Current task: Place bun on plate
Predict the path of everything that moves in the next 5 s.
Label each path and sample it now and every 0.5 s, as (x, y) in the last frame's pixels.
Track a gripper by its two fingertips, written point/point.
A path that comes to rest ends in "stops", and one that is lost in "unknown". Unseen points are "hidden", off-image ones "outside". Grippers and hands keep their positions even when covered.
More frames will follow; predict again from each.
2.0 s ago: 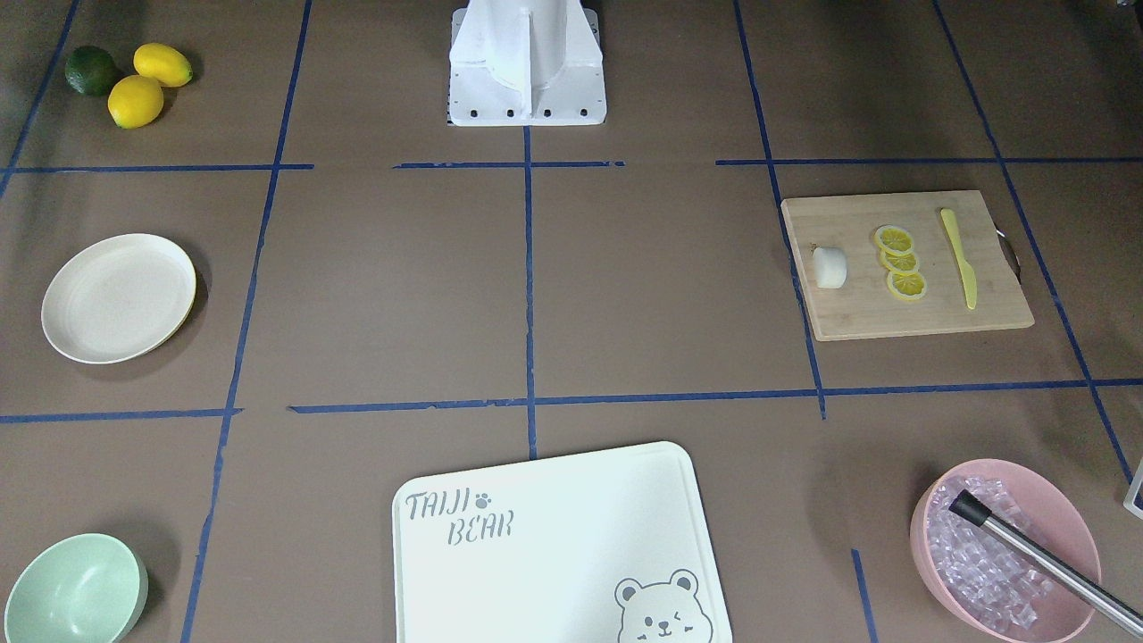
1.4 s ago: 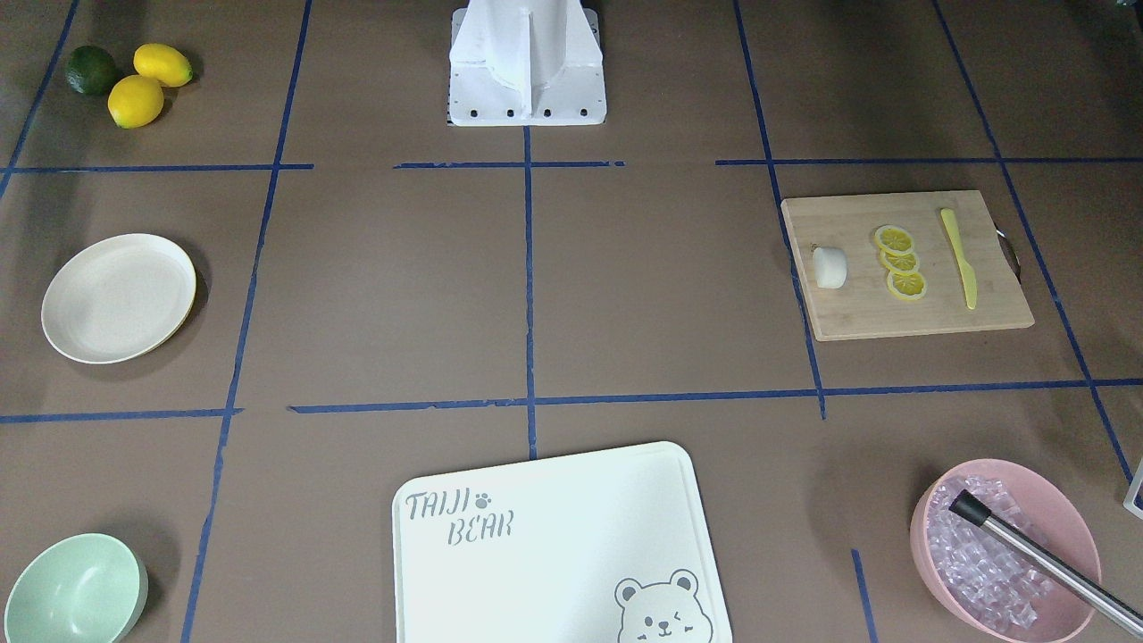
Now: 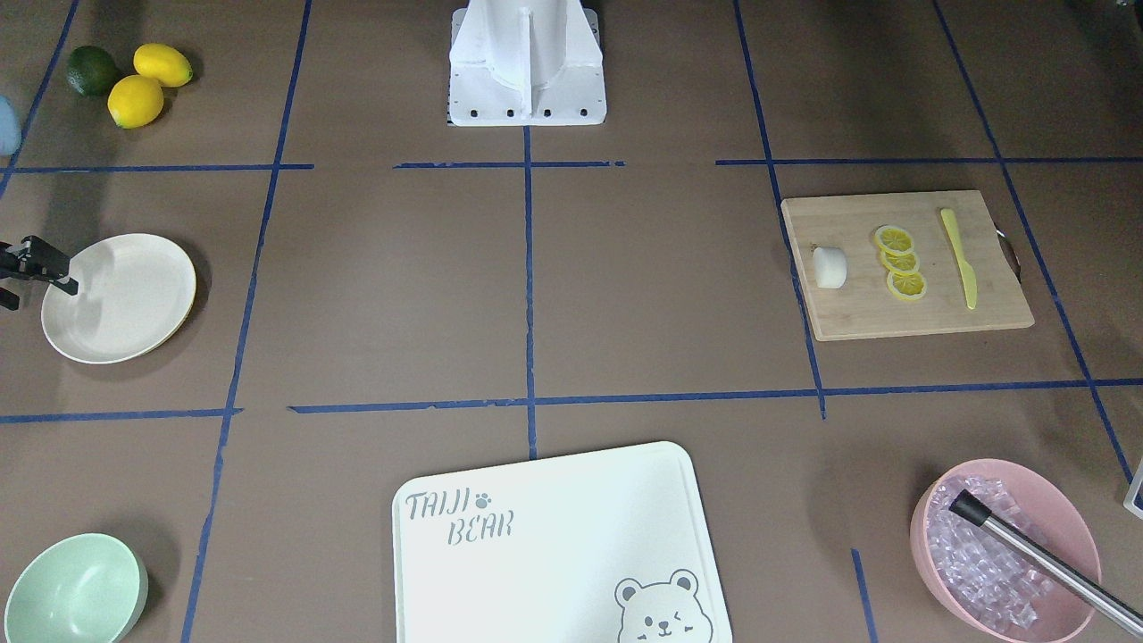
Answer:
round cream plate: (118, 298) (130, 294) (183, 291) (330, 292) (477, 293) (523, 292) (534, 290) stops
robot's right gripper: (75, 290)/(17, 305) (70, 304)/(53, 308) (89, 304)/(84, 305) (212, 322)/(209, 323) (417, 310)/(414, 311) (476, 291)/(473, 292) (482, 291)/(469, 293) (469, 305)/(413, 313) (290, 345)/(212, 359) outside outside

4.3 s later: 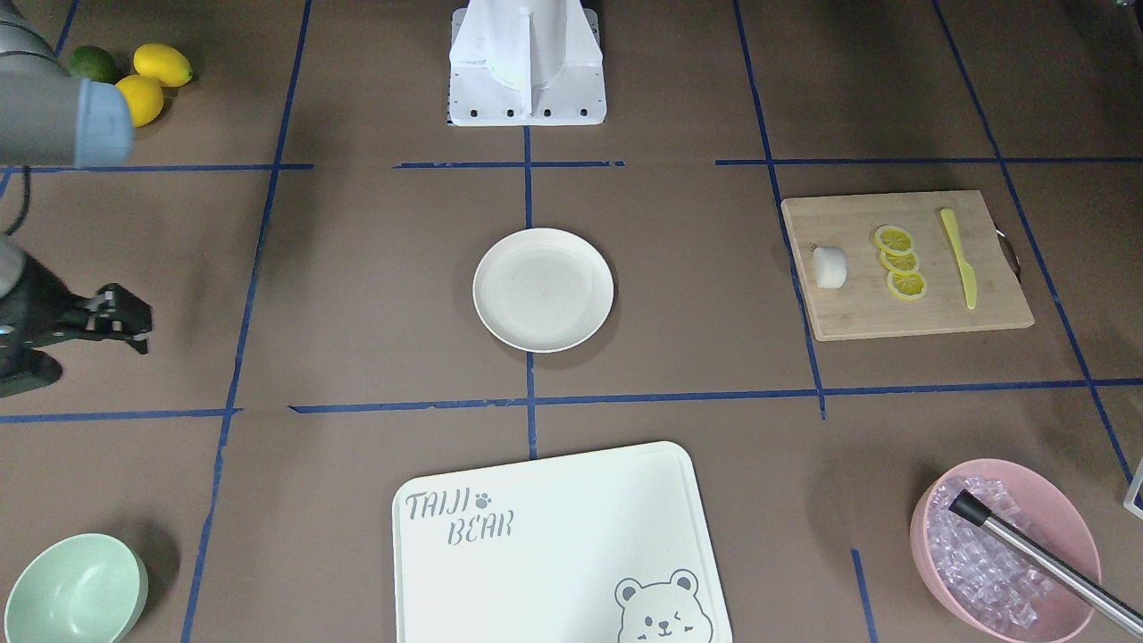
small white bun: (829, 268) (829, 268) (829, 268) (829, 268) (829, 268) (829, 268) (829, 268) (831, 269) (828, 269) (761, 266) (693, 262)
robot's left gripper: outside outside outside outside (1051, 273)/(987, 259) (919, 267)/(859, 255) (853, 267)/(795, 261) (854, 268)/(796, 263) (845, 272)/(809, 269) (828, 269)/(820, 268) (773, 258)/(763, 259)
robot's right gripper: (144, 348)/(56, 371) outside outside outside outside outside stops

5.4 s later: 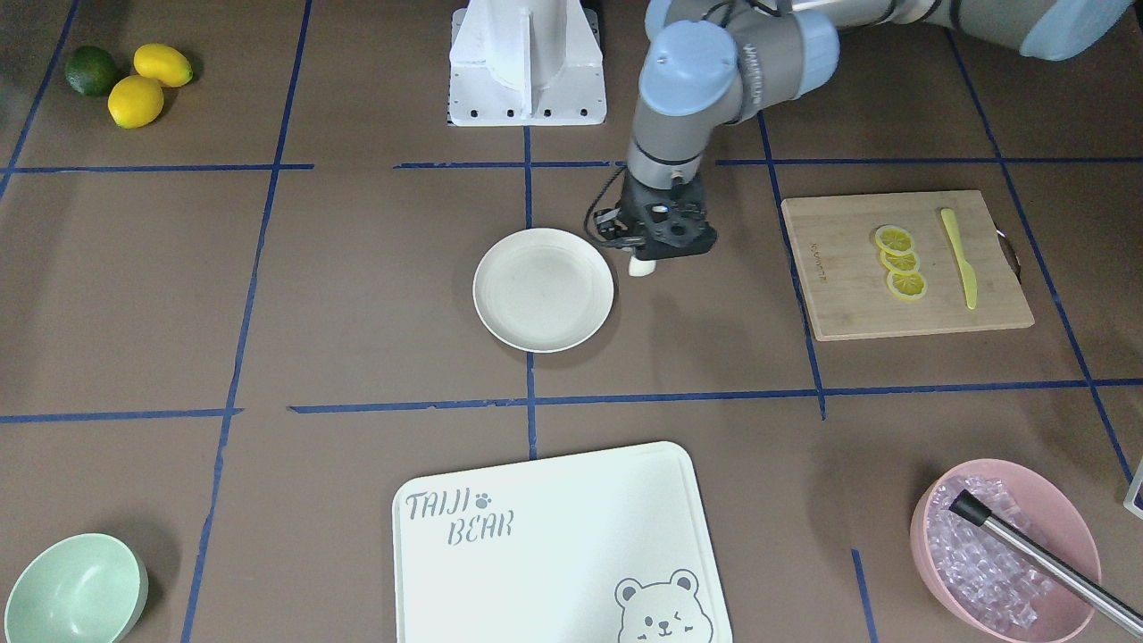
small white bun: (641, 259) (603, 268) (564, 277) (532, 284) stops
robot's left gripper: (645, 255)/(635, 257) (539, 281)/(530, 282) (539, 285)/(519, 288) (562, 278)/(503, 284) (676, 266)/(612, 266) (926, 270)/(853, 257) outside/(1115, 225) outside stops

